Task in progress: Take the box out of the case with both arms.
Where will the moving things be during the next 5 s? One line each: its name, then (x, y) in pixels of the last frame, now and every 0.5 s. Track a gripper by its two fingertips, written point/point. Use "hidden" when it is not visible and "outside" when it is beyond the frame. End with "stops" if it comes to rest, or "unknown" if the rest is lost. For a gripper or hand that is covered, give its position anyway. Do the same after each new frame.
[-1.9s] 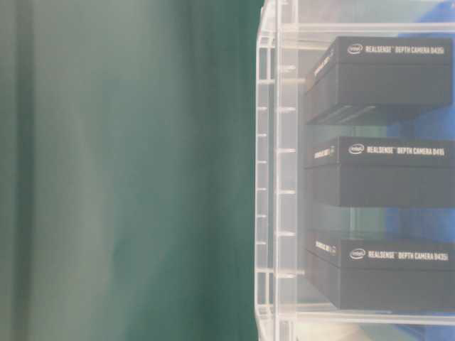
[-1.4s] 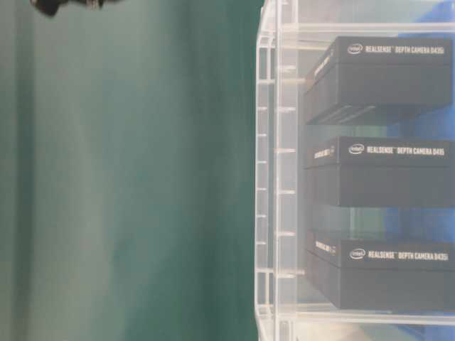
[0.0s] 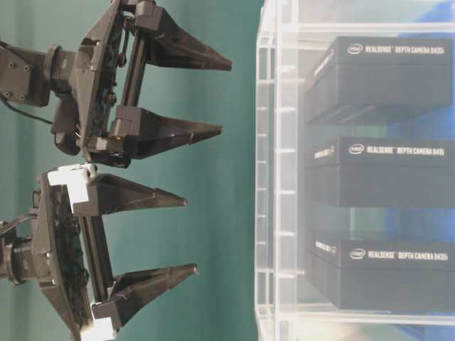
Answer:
left gripper: (186, 202)/(196, 268) (191, 209)/(199, 275) (194, 215)/(202, 281) (195, 215)/(202, 281) (196, 215)/(202, 281) (196, 216)/(202, 282) (199, 217)/(205, 284) (251, 219)/(254, 286) (284, 221)/(285, 286) (308, 223)/(306, 285) (332, 224)/(328, 284)
right gripper: (222, 129)/(232, 66) (222, 129)/(232, 66) (222, 129)/(232, 66) (222, 129)/(232, 66) (222, 129)/(232, 66) (222, 129)/(232, 66) (222, 129)/(232, 65) (261, 122)/(267, 57) (287, 123)/(292, 59) (305, 127)/(311, 64) (324, 131)/(331, 69)

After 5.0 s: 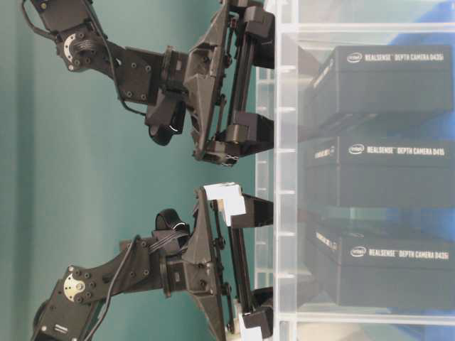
black RealSense D435i box: (375, 89) (375, 91) (375, 84) (375, 84) (371, 77) (332, 69) (246, 72) (161, 75) (121, 78) stops
black RealSense D435i box: (380, 264) (382, 267) (382, 271) (382, 271) (378, 277) (338, 287) (245, 287) (152, 286) (113, 285) stops
left gripper: (333, 224)/(328, 284) (337, 229)/(332, 293) (338, 232)/(333, 297) (338, 233)/(333, 297) (334, 238)/(328, 302) (294, 246)/(288, 311) (205, 248)/(200, 314) (117, 249)/(112, 317) (80, 248)/(75, 316) (81, 245)/(77, 313) (81, 245)/(77, 313)
right gripper: (324, 131)/(331, 69) (324, 132)/(331, 70) (326, 124)/(331, 65) (326, 124)/(331, 65) (320, 118)/(324, 58) (280, 108)/(283, 49) (199, 109)/(203, 49) (119, 110)/(123, 50) (83, 112)/(86, 52) stops

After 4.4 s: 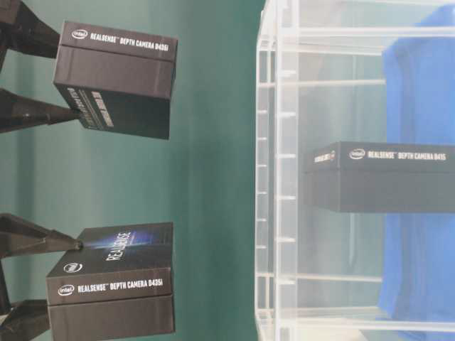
black RealSense D435i box: (117, 80) (117, 79) (118, 78) (119, 77) (117, 77) (111, 69) (97, 50) (86, 36) (83, 37) (82, 32) (82, 30)
black RealSense D435i box: (114, 283) (114, 282) (115, 282) (115, 281) (114, 281) (108, 290) (94, 312) (83, 329) (81, 334) stops

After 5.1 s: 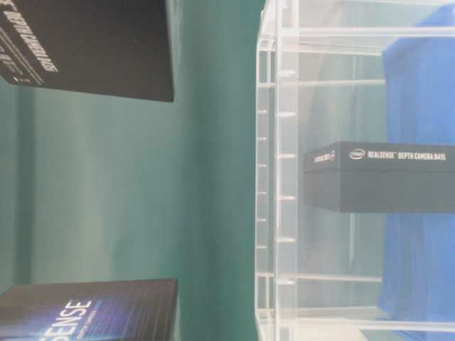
black RealSense D435i box: (82, 30) (84, 30) (267, 14) (391, 23) (441, 28) (442, 38) (441, 55) stops
black RealSense D435i box: (84, 334) (96, 335) (281, 334) (383, 328) (428, 330) (436, 324) (446, 322) stops
left gripper: outside outside (208, 331)/(203, 340) (381, 337)/(377, 340) (454, 340)/(454, 340) (454, 339)/(454, 340) (435, 336)/(434, 340) (316, 340)/(309, 340) (131, 304)/(123, 340) (67, 278)/(59, 340) (71, 277)/(63, 340)
right gripper: outside outside (167, 43)/(171, 0) (359, 43)/(365, 0) (438, 43)/(445, 0) (440, 49)/(446, 0) (424, 59)/(431, 0) (354, 64)/(359, 0) (179, 31)/(184, 0) (96, 23)/(101, 0) (99, 25)/(104, 0)

